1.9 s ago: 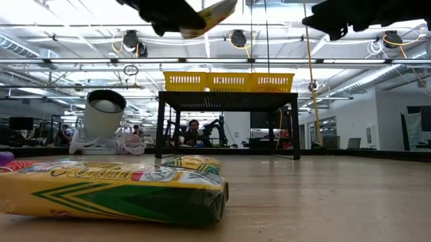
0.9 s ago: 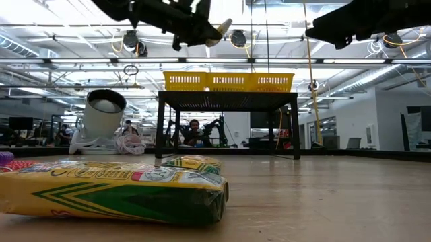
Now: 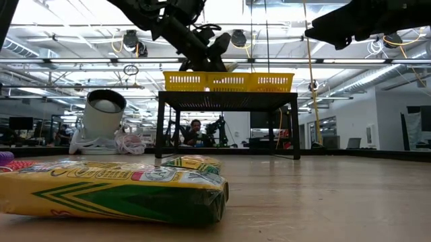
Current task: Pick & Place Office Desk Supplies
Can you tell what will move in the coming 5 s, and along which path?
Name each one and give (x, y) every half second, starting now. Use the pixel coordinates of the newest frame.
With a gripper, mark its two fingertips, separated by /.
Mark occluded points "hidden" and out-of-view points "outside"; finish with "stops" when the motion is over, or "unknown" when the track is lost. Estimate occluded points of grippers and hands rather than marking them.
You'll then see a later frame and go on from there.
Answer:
yellow and green crayon box: (226, 73) (227, 83) stops
yellow and green crayon box: (112, 192) (112, 192) (112, 192) (112, 192) (112, 192) (112, 192) (112, 192) (112, 192) (119, 191) (151, 185) (172, 148)
robot's left gripper: (222, 76)/(227, 74) (221, 77)/(228, 73) (218, 70)/(230, 65) (196, 24)/(204, 13) outside (171, 17)/outside (153, 99)/(129, 63) (159, 97)/(109, 67) (114, 197)/(5, 240) (137, 186)/(96, 214) (155, 146)/(133, 147)
robot's right gripper: (313, 23)/(307, 32) (313, 23)/(307, 32) (313, 23)/(307, 32) (313, 23)/(307, 32) (313, 22)/(307, 32) (304, 23)/(299, 33) (301, 23)/(296, 32) (301, 24)/(296, 33) (300, 19)/(295, 28) stops

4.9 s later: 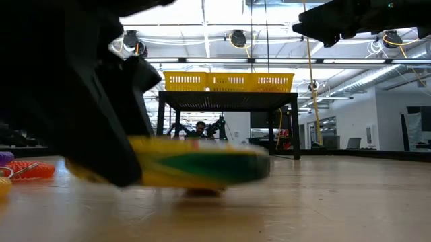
yellow and green crayon box: (167, 163) (192, 87) (217, 12) (230, 10) (226, 36) (228, 61) (228, 73) (231, 71) (231, 71) (231, 76) (230, 79)
robot's left gripper: (159, 165)/(136, 173) (179, 27)/(170, 13) (213, 24)/(212, 15) (229, 18)/(233, 11) (223, 43)/(228, 39) (224, 67)/(230, 64) (224, 76)/(230, 73) (228, 75)/(234, 72) (227, 74)/(233, 71) (227, 72)/(239, 64) (225, 42)/(235, 34)

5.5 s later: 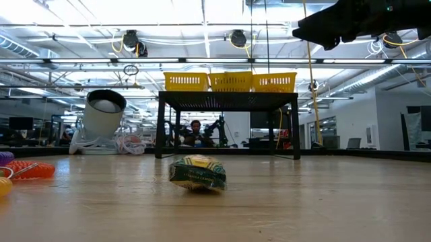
yellow and green crayon box: (197, 173) (197, 173) (197, 173) (197, 173) (233, 169) (253, 166) (258, 167) (271, 169) (210, 166) (149, 164) (117, 162)
robot's left gripper: outside (199, 1)/outside (217, 117)/(169, 120) (220, 128)/(183, 146) (233, 153)/(198, 179) (248, 133)/(240, 150) (250, 139)/(249, 142) (274, 151)/(279, 158) (177, 149)/(162, 153) (132, 117)/(153, 102) (99, 163)/(133, 157)

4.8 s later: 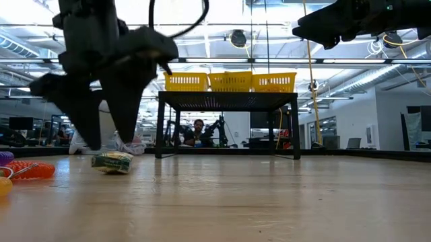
yellow and green crayon box: (112, 162) (125, 162) (124, 162) (134, 161) (149, 159) (157, 158) (163, 157) (166, 156) (190, 87) (213, 17) (225, 18)
robot's left gripper: (97, 149)/(126, 143) (101, 171)/(134, 167) (61, 170)/(60, 172) (100, 164)/(131, 157) (127, 159)/(159, 155) (140, 157)/(169, 153) (153, 163)/(180, 159) (160, 163)/(171, 163) (184, 117)/(195, 109) (214, 13)/outside (220, 23)/(224, 14)

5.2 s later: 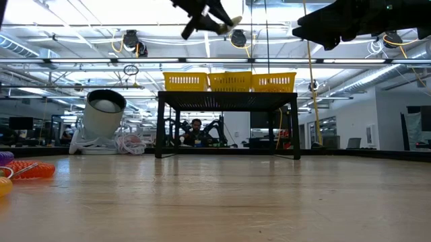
yellow and green crayon box: (229, 26) (226, 67) (229, 79) stops
orange spiral keychain: (15, 167) (15, 167) (15, 167) (15, 167) (15, 167) (15, 167) (15, 167) (15, 167) (15, 167) (15, 167) (54, 163)
robot's left gripper: (226, 33)/(231, 26) (223, 71)/(229, 67) (227, 73)/(236, 67) (218, 58)/(231, 46) outside outside (89, 67)/(73, 43) (73, 109)/(50, 90) (34, 123)/outside (8, 164)/outside (67, 145)/(51, 155)

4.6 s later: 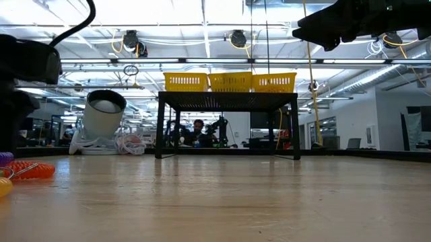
orange spiral keychain: (15, 167) (64, 162) (73, 161) (73, 161) (73, 161) (75, 161) (79, 161) stops
robot's left gripper: (6, 168)/outside (77, 140)/(66, 150) (118, 125)/(111, 131) (111, 112)/(101, 100) (107, 68)/(86, 37) (82, 129)/(56, 116) (80, 164)/(62, 165) (79, 168)/(62, 169) (79, 166)/(73, 167) (81, 165)/(77, 165) (83, 163)/(81, 163)

